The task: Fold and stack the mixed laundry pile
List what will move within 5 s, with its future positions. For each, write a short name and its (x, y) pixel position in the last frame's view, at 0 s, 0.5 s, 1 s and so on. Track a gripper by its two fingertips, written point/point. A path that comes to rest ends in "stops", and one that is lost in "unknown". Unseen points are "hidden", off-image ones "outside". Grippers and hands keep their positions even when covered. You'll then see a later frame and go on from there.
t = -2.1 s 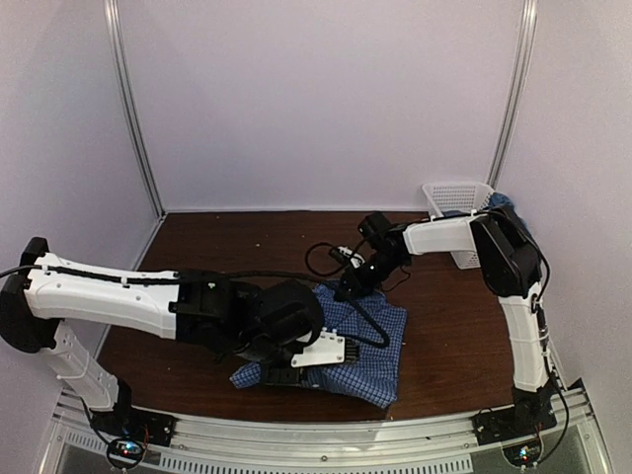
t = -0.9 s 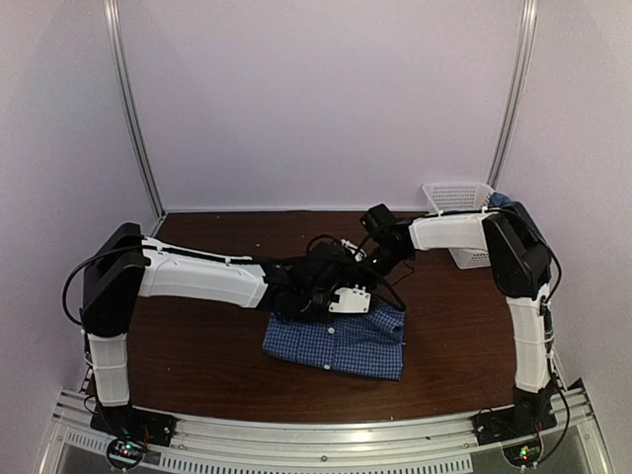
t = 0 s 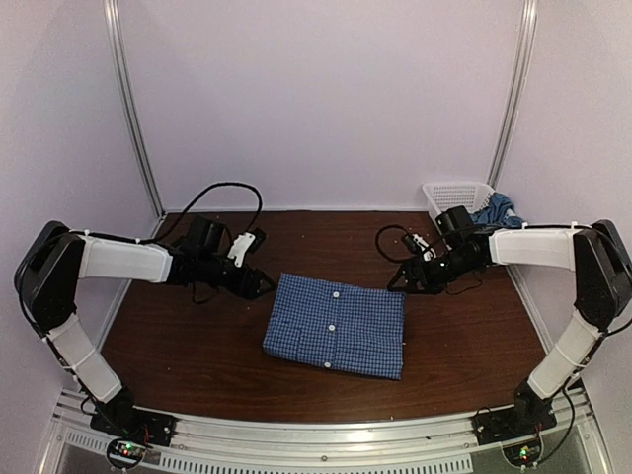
blue checked button-up shirt: (336, 327) (337, 327) (340, 325) (341, 323) (343, 321) (348, 315) (356, 322) (341, 322) (344, 315) (345, 311) (346, 310)
robot's left gripper: (259, 278)/(276, 287) (279, 281)/(291, 286) (295, 272)/(302, 275) (304, 266)/(315, 270) (300, 279)/(313, 282) (314, 271)/(314, 271) (322, 285)/(323, 285) (297, 292)/(297, 292) (301, 286)/(302, 287) (259, 238)/(288, 244) (309, 289)/(327, 302)
robot's right gripper: (388, 288)/(405, 291) (388, 305)/(393, 306) (393, 314)/(394, 314) (395, 309)/(395, 309) (397, 303)/(398, 303) (405, 289)/(406, 289) (413, 307)/(413, 307) (389, 296)/(390, 296) (394, 291)/(394, 291) (395, 258)/(424, 257) (358, 286)/(379, 288)

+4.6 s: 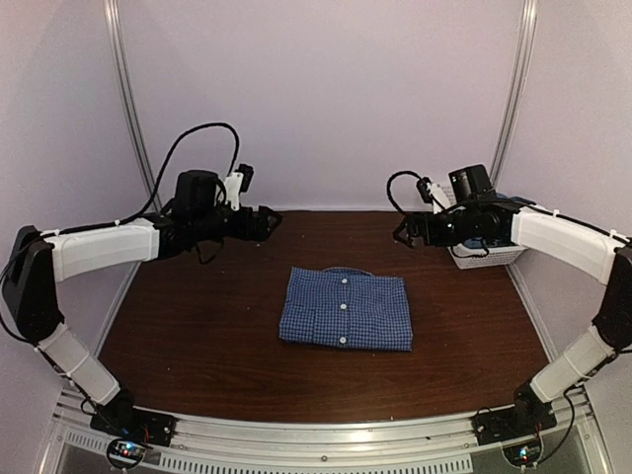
blue checked button-up shirt: (346, 310) (346, 310) (346, 310) (346, 310) (347, 308) (347, 305) (347, 305) (345, 303) (345, 301) (344, 299) (365, 271)
robot's left gripper: (252, 215)/(282, 221) (321, 311)/(337, 323) (305, 326)/(322, 334) (326, 262)/(346, 271) (306, 281)/(326, 284) (308, 247)/(333, 274) (378, 322)/(379, 353) (387, 336)/(387, 339) (387, 322)/(387, 323) (384, 324)/(384, 325) (379, 319)/(381, 329)
robot's right gripper: (393, 237)/(421, 237) (347, 300)/(367, 305) (361, 317)/(377, 324) (345, 258)/(359, 267) (362, 270)/(374, 282) (390, 234)/(403, 243) (411, 297)/(426, 308) (410, 305)/(425, 318) (399, 301)/(414, 321) (386, 294)/(393, 309) (381, 298)/(381, 299)

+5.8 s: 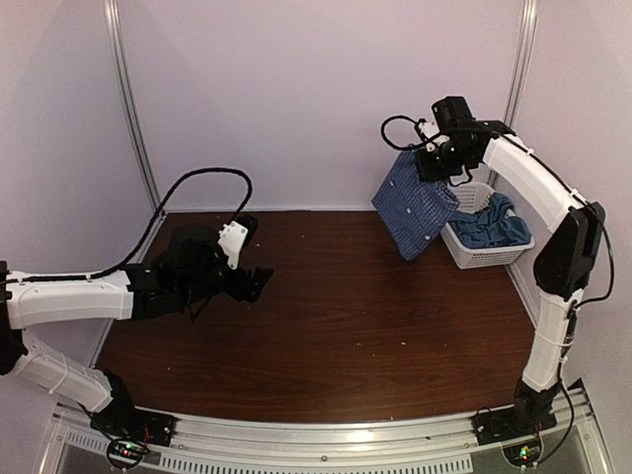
blue checked button-up shirt: (414, 204) (384, 250) (353, 295) (341, 314) (336, 319) (325, 330) (322, 337) (322, 337) (321, 334) (318, 322) (319, 312)
robot's left gripper: (240, 253)/(272, 272) (200, 255)/(236, 266) (169, 258)/(204, 255) (213, 290)/(239, 293) (281, 337)/(292, 342) (247, 300)/(265, 301) (255, 287)/(273, 289) (270, 300)/(282, 303) (275, 301)/(276, 301) (266, 296)/(267, 297) (253, 291)/(265, 292)
robot's right gripper: (420, 175)/(421, 175) (353, 282)/(353, 281) (309, 348)/(318, 326) (315, 236)/(341, 225) (355, 299)/(372, 294) (353, 349)/(372, 344) (381, 316)/(399, 317) (378, 317)/(392, 319) (383, 312)/(383, 312) (382, 305)/(382, 305) (374, 285)/(388, 285)

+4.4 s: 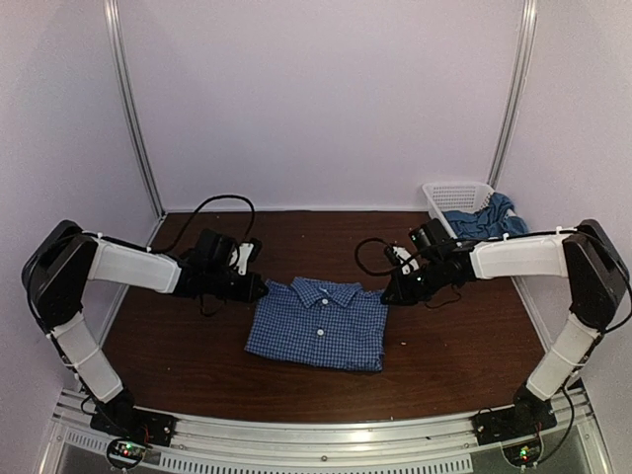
blue checked button-up shirt: (318, 325) (319, 312) (319, 312) (319, 312) (315, 312) (307, 310) (306, 308) (293, 295) (278, 289) (263, 285) (241, 269)
robot's left gripper: (265, 291)/(266, 291) (261, 294)/(266, 295) (296, 264)/(312, 271) (332, 298)/(345, 306) (333, 296)/(347, 302) (326, 294)/(342, 300) (287, 261)/(306, 266) (261, 295)/(279, 298) (224, 264)/(250, 268) (252, 286)/(285, 296) (215, 269)/(246, 272)
robot's right gripper: (383, 301)/(383, 301) (372, 289)/(381, 289) (380, 312)/(393, 318) (370, 315)/(381, 323) (365, 330)/(370, 334) (373, 352)/(374, 352) (351, 291)/(359, 295) (330, 302)/(338, 305) (316, 250)/(332, 256) (346, 242)/(366, 248) (360, 253)/(381, 260)

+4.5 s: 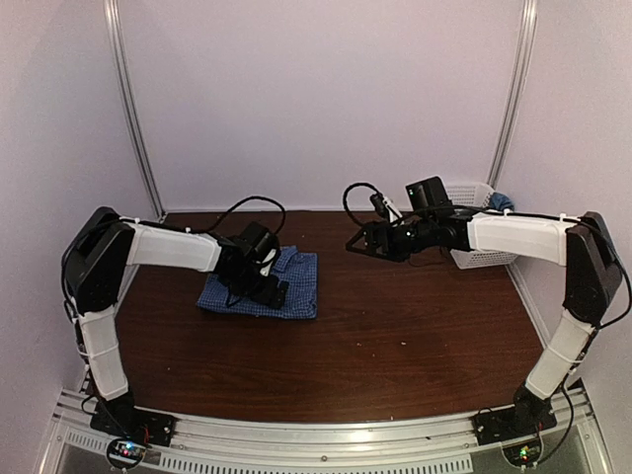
blue checked button-up shirt: (262, 284) (240, 268) (218, 251) (208, 243) (208, 237) (207, 231) stops
plain teal-blue garment: (488, 225) (488, 225) (488, 225) (488, 225) (488, 225) (488, 225) (488, 225) (488, 228) (487, 230) (487, 229) (478, 180)
robot's left gripper: (250, 291)/(283, 301) (209, 264)/(239, 266) (193, 249)/(222, 255) (193, 282)/(225, 286) (196, 267)/(226, 268) (196, 257)/(226, 259) (193, 205)/(228, 211) (197, 232)/(231, 239) (194, 232)/(229, 238) (190, 228)/(226, 234) (186, 227)/(221, 230)
robot's right gripper: (347, 247)/(368, 252) (360, 254)/(381, 260) (364, 250)/(384, 256) (364, 250)/(384, 257) (369, 249)/(389, 256) (386, 242)/(408, 249) (457, 182)/(487, 191) (466, 209)/(496, 212) (463, 230)/(490, 231) (484, 231)/(485, 231) (484, 148)/(486, 149)

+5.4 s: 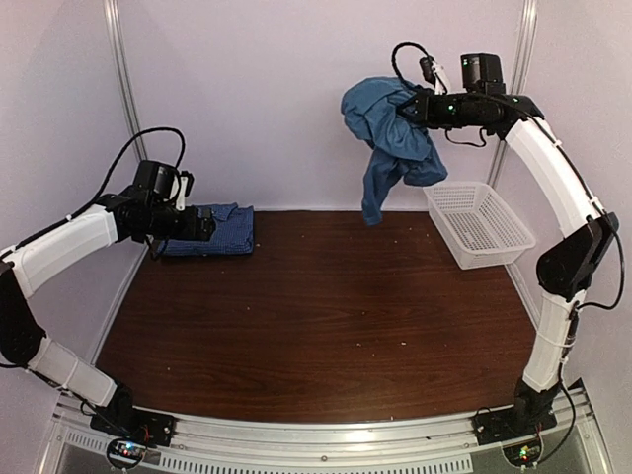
plain teal-blue garment: (391, 138) (335, 261) (320, 294) (321, 295) (326, 295) (338, 288) (348, 284) (350, 284) (343, 289) (289, 294) (291, 270)
robot's left gripper: (179, 227)/(215, 227) (180, 234)/(214, 233) (235, 268)/(264, 275) (246, 282)/(274, 289) (250, 283)/(250, 283) (223, 204)/(242, 206) (263, 289)/(286, 300) (280, 286)/(303, 300) (283, 289)/(283, 289) (234, 205)/(234, 205) (234, 168)/(235, 168)
robot's right gripper: (400, 111)/(403, 112) (395, 185)/(417, 196) (364, 252)/(388, 251) (340, 302)/(364, 293) (375, 290)/(376, 290) (391, 218)/(391, 218) (381, 232)/(382, 232) (381, 230)/(382, 230) (382, 243)/(382, 243) (334, 270)/(335, 269) (400, 304)/(412, 310)

